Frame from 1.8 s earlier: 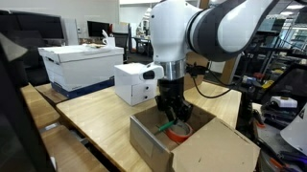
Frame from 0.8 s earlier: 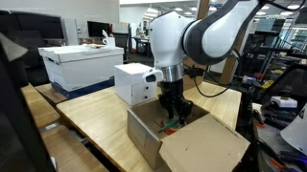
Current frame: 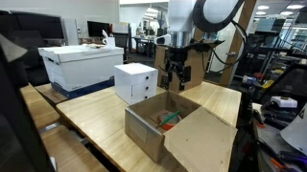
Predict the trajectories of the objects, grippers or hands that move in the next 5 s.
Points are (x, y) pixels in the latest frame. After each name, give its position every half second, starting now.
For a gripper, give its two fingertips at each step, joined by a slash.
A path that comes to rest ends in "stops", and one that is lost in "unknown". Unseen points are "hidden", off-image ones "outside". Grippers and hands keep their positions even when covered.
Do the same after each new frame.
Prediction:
gripper: (170, 82)/(181, 90) (181, 85)/(189, 91) (196, 95)/(200, 98) (213, 106)/(213, 106) (218, 109)/(218, 109) (215, 108)/(215, 108) (216, 114)/(216, 114) (217, 119)/(217, 119) (217, 120)/(217, 120) (212, 119)/(212, 119) (212, 119)/(212, 119)

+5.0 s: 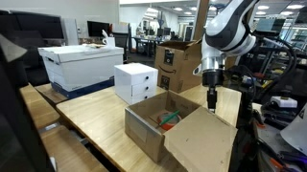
gripper: (212, 119)/(212, 119) (211, 115)/(211, 115) (213, 109)/(213, 109) (215, 105)/(215, 105) (220, 109)/(220, 108) (219, 116)/(218, 115) (221, 121)/(219, 121) (223, 127)/(222, 126) (225, 123)/(224, 122) (225, 120)/(225, 120) (216, 120)/(216, 120)

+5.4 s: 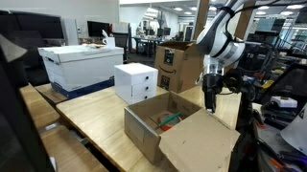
small cardboard box with flap: (179, 134) (179, 134) (179, 135) (179, 135) (180, 134) (176, 129) (170, 126) (166, 123) (163, 121) (160, 119) (154, 117)
gripper: (210, 122)/(210, 121) (209, 117)/(209, 116) (215, 112)/(215, 112) (210, 116)/(210, 115) (213, 121)/(212, 121) (218, 117)/(218, 117) (216, 110)/(216, 110) (216, 105)/(216, 104) (217, 102)/(216, 101) (212, 98)/(212, 97) (204, 93)/(204, 92)

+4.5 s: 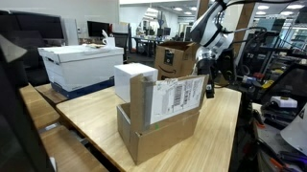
small cardboard box with flap: (160, 118) (153, 117) (142, 118) (132, 121) (126, 125) (123, 130) (122, 134) (126, 132) (132, 129) (147, 118) (155, 112)
gripper: (211, 98)/(211, 97) (203, 92)/(203, 92) (190, 90)/(190, 89) (176, 91)/(176, 91) (163, 94)/(163, 94) (151, 103)/(151, 102) (146, 109)/(146, 109) (148, 112)/(148, 112) (155, 108)/(155, 108) (164, 104)/(164, 104) (169, 98)/(169, 98)

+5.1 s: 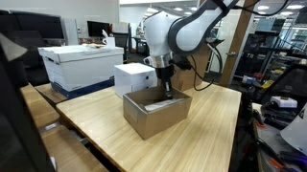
gripper: (170, 99)/(170, 99) (170, 97)/(170, 97) (172, 95)/(172, 96) (170, 92)/(170, 92) (169, 93)/(169, 93) (175, 81)/(174, 82) (174, 73)/(174, 73) (176, 70)/(174, 70) (181, 60)/(175, 61) (185, 47)/(177, 49) (189, 41)/(180, 43)

